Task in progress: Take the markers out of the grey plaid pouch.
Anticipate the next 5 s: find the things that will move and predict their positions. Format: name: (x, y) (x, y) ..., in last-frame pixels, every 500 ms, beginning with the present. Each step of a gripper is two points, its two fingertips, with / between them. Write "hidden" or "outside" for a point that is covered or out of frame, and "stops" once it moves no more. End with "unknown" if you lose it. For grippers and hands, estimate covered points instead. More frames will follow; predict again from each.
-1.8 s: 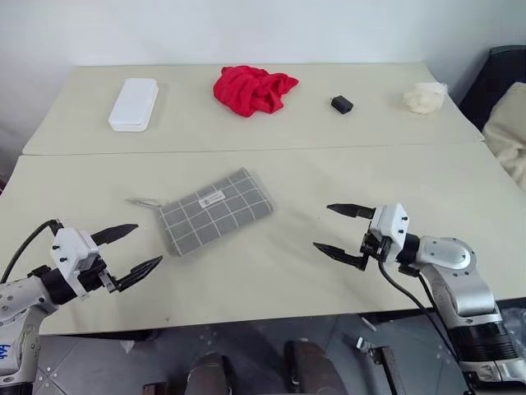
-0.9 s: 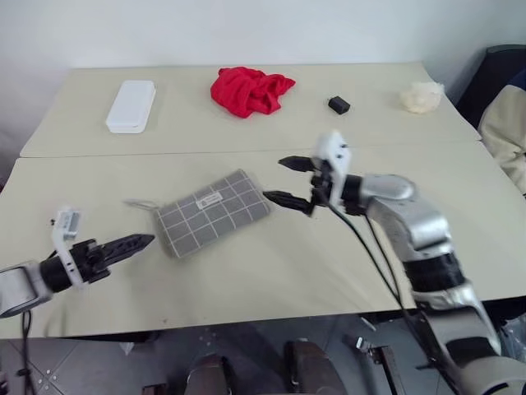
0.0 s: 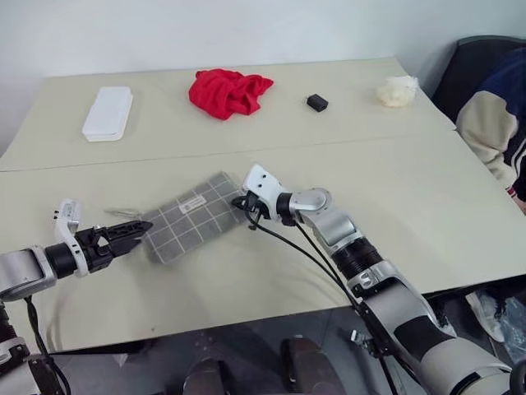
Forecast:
grey plaid pouch: (192, 217) (196, 218) (199, 218) (200, 217) (201, 215) (203, 214) (202, 215) (209, 212) (205, 170) (246, 182) (258, 193)
left gripper: (153, 224)/(142, 241) (161, 221)/(150, 241) (171, 221)/(160, 239) (183, 222)/(171, 237) (195, 224)/(182, 235) (199, 222)/(186, 233) (174, 215)/(162, 236) (185, 220)/(178, 226) (182, 185)/(176, 191) (212, 187)/(211, 196) (233, 194)/(235, 200)
right gripper: (233, 199)/(231, 202) (237, 209)/(234, 212) (240, 214)/(237, 218) (242, 216)/(240, 220) (244, 218)/(243, 222) (248, 220)/(247, 223) (247, 223)/(246, 226) (247, 223)/(246, 226) (280, 222)/(278, 225) (307, 204)/(308, 221) (278, 192)/(279, 203)

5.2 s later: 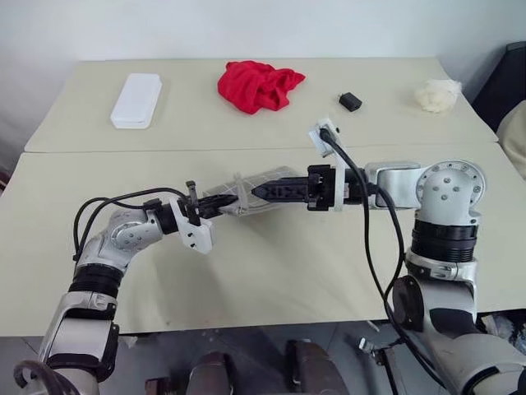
grey plaid pouch: (252, 193) (249, 193) (247, 190) (245, 185) (248, 187) (259, 191) (284, 201) (277, 200) stops
left gripper: (236, 196)/(238, 198) (235, 198)/(238, 201) (226, 198)/(225, 198) (218, 201)/(212, 197) (220, 201)/(215, 197) (228, 203)/(222, 198) (248, 208)/(242, 203) (246, 208)/(240, 203) stops
right gripper: (251, 190)/(251, 193) (224, 198)/(224, 202) (268, 173)/(269, 176) (322, 145)/(323, 147) (346, 137)/(343, 142) (390, 175)/(384, 189) (310, 177)/(310, 180) (303, 188)/(303, 191) (305, 198)/(306, 202) (297, 187)/(297, 190) (293, 194)/(293, 197)

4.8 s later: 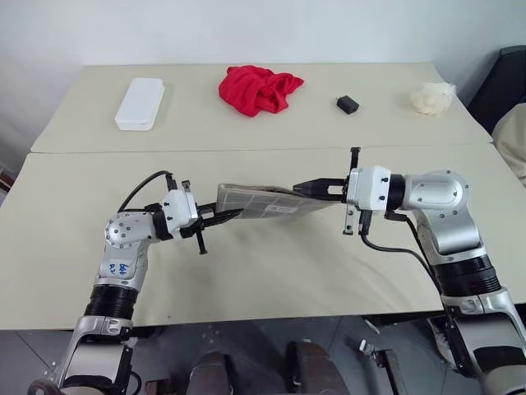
grey plaid pouch: (275, 201) (272, 205) (274, 212) (275, 207) (277, 201) (278, 199) (279, 197) (276, 197) (273, 196) (270, 196) (275, 197)
right gripper: (293, 186)/(293, 189) (293, 206)/(293, 208) (303, 226)/(304, 229) (275, 209)/(276, 213) (267, 199)/(267, 209) (259, 200)/(260, 208) (255, 202)/(256, 207) (322, 215)/(318, 220) (389, 227)/(381, 233) (435, 205)/(417, 225) (353, 182)/(345, 193)

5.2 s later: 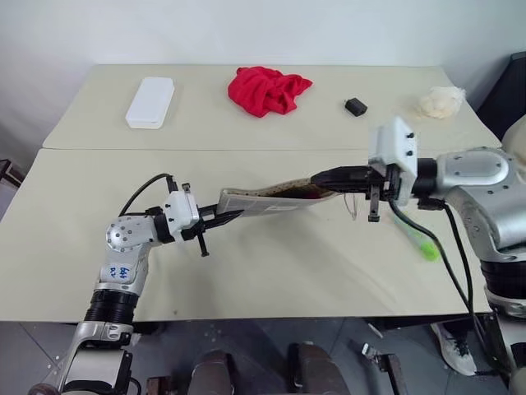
grey plaid pouch: (278, 198) (279, 200) (278, 203) (271, 201) (272, 199) (278, 198) (267, 193) (265, 192) (267, 192) (268, 192) (273, 190)
green highlighter: (416, 236) (416, 236) hidden hidden hidden hidden (410, 231) stops
right gripper: (311, 178)/(310, 181) (288, 196)/(288, 200) (263, 202)/(263, 211) (255, 202)/(256, 211) (253, 201)/(254, 208) (267, 196)/(267, 209) (251, 193)/(250, 206) (247, 196)/(247, 205) (252, 193)/(252, 201) (258, 191)/(258, 198) (277, 190)/(277, 197)

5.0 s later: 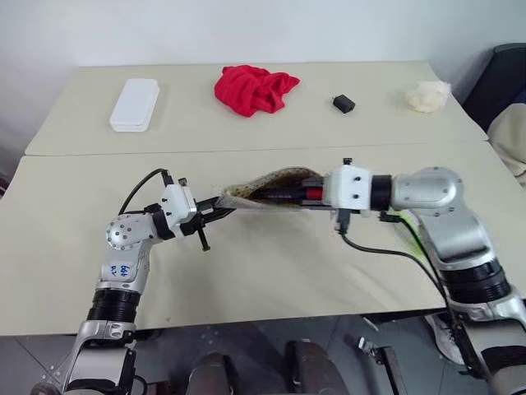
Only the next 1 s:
grey plaid pouch: (273, 190) (277, 191) (256, 183)
black marker with red cap: (286, 193) (367, 165) (399, 235)
left gripper: (238, 207)/(233, 198) (242, 208)/(237, 202) (228, 197)/(222, 194)
right gripper: (277, 190)/(277, 197) (372, 162)/(372, 174) (403, 231)/(398, 238)

